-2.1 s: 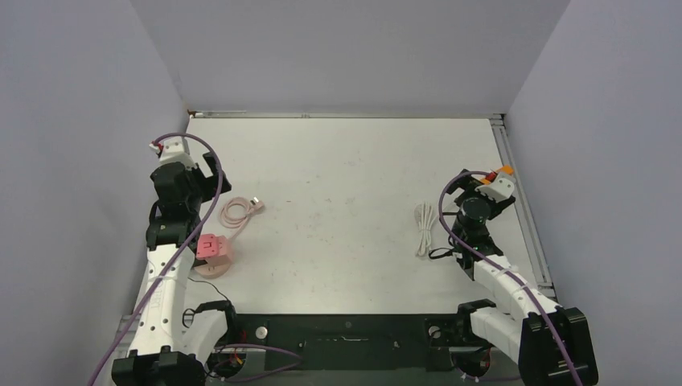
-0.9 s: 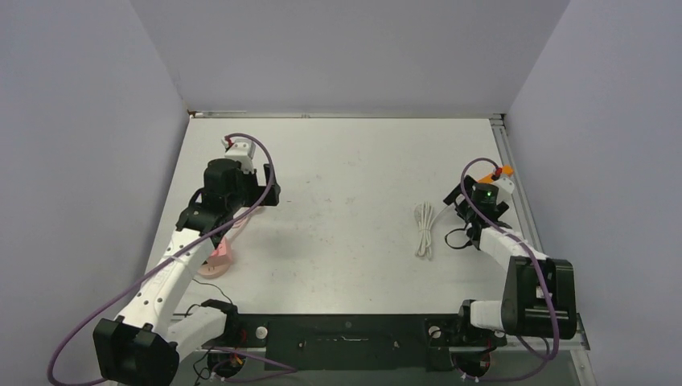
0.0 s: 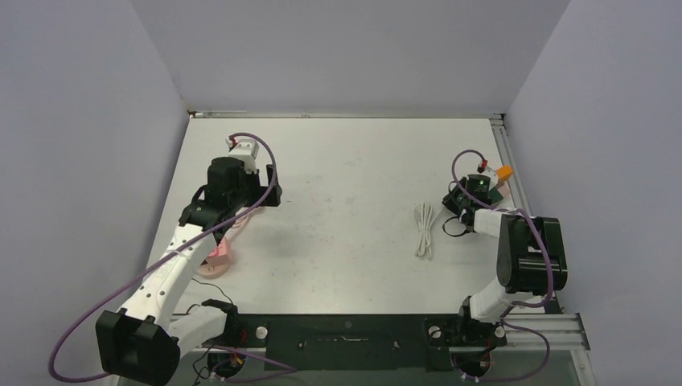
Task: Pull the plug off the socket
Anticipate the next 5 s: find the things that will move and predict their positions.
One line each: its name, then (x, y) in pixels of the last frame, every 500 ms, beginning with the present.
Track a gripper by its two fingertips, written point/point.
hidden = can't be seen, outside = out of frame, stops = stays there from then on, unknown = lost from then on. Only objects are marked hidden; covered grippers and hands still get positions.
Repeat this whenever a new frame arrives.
orange power strip: (489, 180) (448, 177) (380, 190) (324, 206) (317, 210) (318, 210) (318, 210) (318, 211) (321, 209) (331, 203) (340, 208)
small pink plug: (504, 191) (463, 184) (395, 192) (339, 203) (331, 203) (331, 203) (331, 203) (332, 205) (335, 204) (345, 201) (354, 206)
dark green cube plug: (492, 198) (454, 193) (420, 197) hidden (336, 219) (336, 219) (335, 219) (334, 221) (336, 222) (345, 220) (353, 226)
bundled white cord: (425, 230) (409, 239) (383, 261) (366, 276) (370, 277) (370, 277) (370, 277) (370, 277) (370, 278) (372, 282) (376, 288)
robot's left gripper: (250, 188)/(281, 190) (250, 189)/(281, 191) (254, 191)/(285, 193) (261, 194)/(291, 196) (290, 197)/(315, 194) (298, 191)/(323, 186) (305, 192)/(321, 190) (312, 193)/(321, 191) (316, 193)/(322, 191) (325, 184)/(330, 183) (337, 189)/(342, 189)
robot's right gripper: (445, 199)/(449, 202) (416, 201)/(419, 202) (358, 224)/(361, 223) (317, 258)/(336, 248) (355, 192)/(384, 188) (375, 200)/(403, 198) (374, 199)/(402, 197) (378, 197)/(406, 197) (363, 201)/(388, 196) (352, 207)/(373, 198) (350, 210)/(369, 202)

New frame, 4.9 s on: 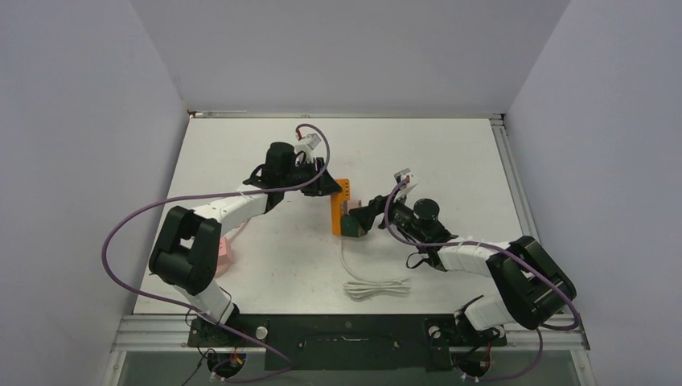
robot's right gripper: (350, 210)/(370, 201) (351, 212)/(364, 205) (352, 212)/(361, 207) (347, 216)/(355, 211) (345, 215)/(354, 211) (346, 214)/(351, 211) (347, 213)/(352, 210) (349, 211)/(354, 209) (349, 210)/(355, 208) (351, 210)/(356, 208) (356, 208)/(362, 207)

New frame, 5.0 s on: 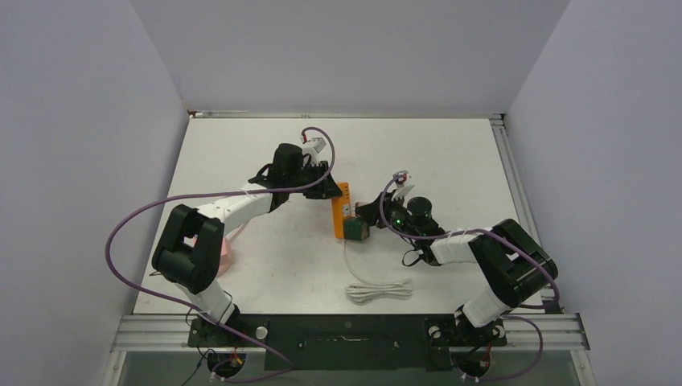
orange power strip: (341, 210) (338, 209) (336, 207) (336, 207) (334, 206) (329, 204) (322, 200) (322, 198) (322, 200) (325, 200) (335, 196)
small pink plug: (361, 209) (374, 209) (421, 203) (424, 212) hidden hidden (427, 214) stops
dark green cube plug: (356, 228) (354, 226) (352, 223) (352, 223) (350, 222) (346, 221) (341, 215) (341, 213) (341, 215) (344, 214) (355, 208)
bundled white cord: (378, 290) (378, 290) (378, 287) (378, 287) (378, 286) (375, 283) (372, 279) (372, 278) (372, 279) (372, 279) (373, 274)
robot's left gripper: (336, 192)/(342, 193) (332, 191)/(338, 191) (329, 189)/(335, 189) (329, 189)/(335, 189) (329, 188)/(335, 188) (320, 189)/(326, 188) (312, 184)/(318, 183) (311, 183)/(318, 182) (313, 186)/(320, 186) (316, 187)/(323, 187) (321, 172)/(343, 176)
robot's right gripper: (357, 208)/(363, 207) (370, 207)/(377, 207) (418, 198)/(425, 201) (423, 204)/(432, 211) (424, 196)/(445, 210) (361, 209)/(381, 207) (350, 210)/(367, 218) (347, 199)/(361, 215) (340, 202)/(353, 218) (344, 201)/(353, 213) (352, 195)/(366, 203)

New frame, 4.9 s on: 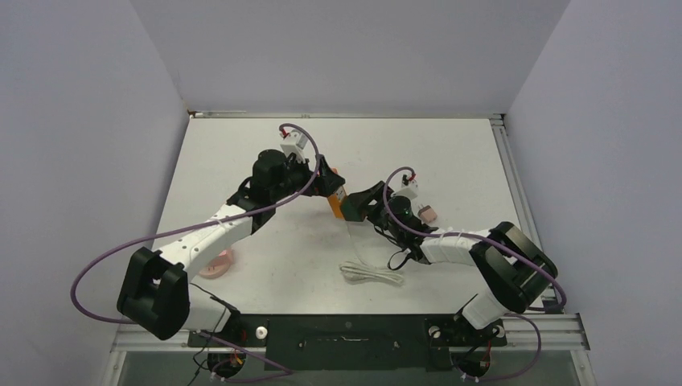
orange power strip: (335, 194) (338, 207) (338, 209) (337, 209) (337, 209) (338, 210) (338, 210) stops
dark green cube plug: (354, 208) (361, 211) (361, 212) (361, 212) (363, 213) (363, 214) (362, 214) (362, 214) (363, 215) stops
bundled white cord: (372, 273) (378, 276) (378, 276) (378, 277) (378, 277) (378, 278) (377, 279) (377, 279) (378, 279) (379, 284) (380, 286)
robot's left gripper: (321, 176)/(344, 179) (322, 177)/(342, 179) (316, 208)/(333, 205) (327, 209)/(331, 207) stops
robot's right gripper: (351, 196)/(363, 206) (355, 200)/(371, 201) (356, 201)/(372, 202) (355, 203)/(373, 203) (356, 203)/(373, 204) (357, 203)/(373, 205) (358, 204)/(375, 207) (357, 206)/(374, 208) (359, 204)/(375, 207) (358, 209)/(376, 212) (359, 210)/(376, 213)

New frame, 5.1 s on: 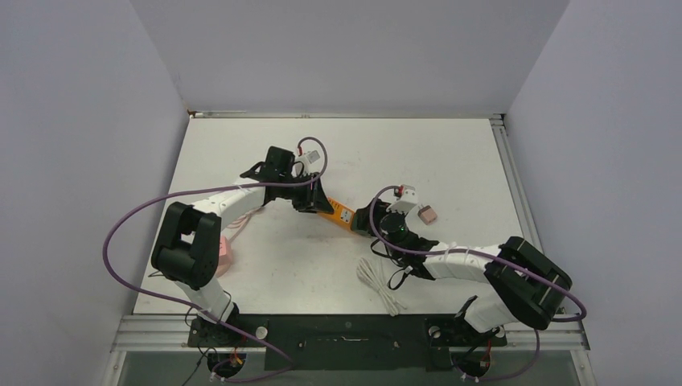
orange power strip: (341, 214) (342, 214) (342, 214) (344, 214) (344, 211) (339, 193) (325, 172) (319, 178) stops
dark green cube plug: (363, 221) (364, 221) (366, 221) (370, 218) (381, 216) (423, 214) (423, 218) (424, 234) stops
bundled white cord: (380, 286) (381, 286) (382, 287) (383, 285) (383, 281) (385, 258) (383, 222) stops
robot's left gripper: (327, 212)/(332, 211) (329, 210)/(334, 210) (328, 212)/(334, 212) (329, 210)/(334, 210) (328, 210)/(334, 209) (324, 188)/(329, 186) (302, 175)/(319, 169) (278, 171)/(304, 167) (249, 195)/(278, 196) (238, 220)/(264, 218) (238, 213)/(262, 214)
robot's right gripper: (359, 211)/(376, 214) (363, 207)/(379, 212) (362, 211)/(380, 215) (364, 209)/(381, 214) (377, 200)/(395, 205) (423, 201)/(438, 211) (425, 203)/(439, 212) (425, 197)/(449, 211) stops

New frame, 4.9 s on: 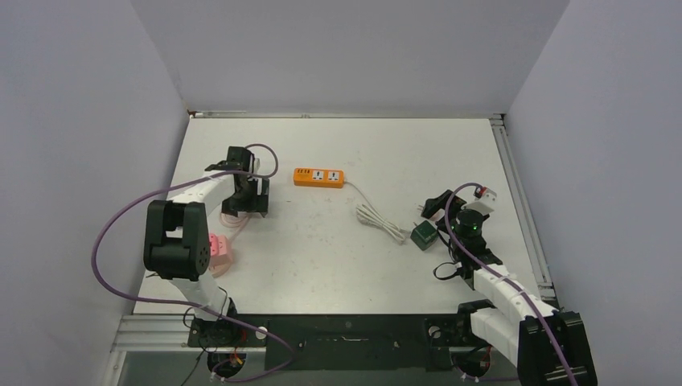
pink cube socket: (214, 254) (214, 254) (218, 255) (257, 248) (299, 245) stops
coiled pink cord: (241, 212) (241, 213) (248, 218) (299, 225) (346, 228) (347, 228) (347, 228) (346, 228) (344, 225) stops
robot's left gripper: (239, 215)/(263, 215) (242, 211)/(261, 212) (256, 217)/(263, 217) (304, 228)/(307, 229) (351, 227)/(368, 234) (332, 191)/(359, 198) (269, 203)/(296, 203) (268, 202)/(295, 204) (277, 205)/(303, 209) (289, 209)/(313, 217) (281, 205)/(307, 212)
robot's right gripper: (428, 201)/(453, 214) (427, 204)/(451, 218) (428, 204)/(452, 218) (430, 203)/(454, 217) (431, 202)/(455, 216) (423, 200)/(447, 210) (366, 223)/(392, 225) (351, 220)/(375, 223) (350, 214)/(358, 214) (360, 188)/(363, 189) (350, 200)/(364, 199)

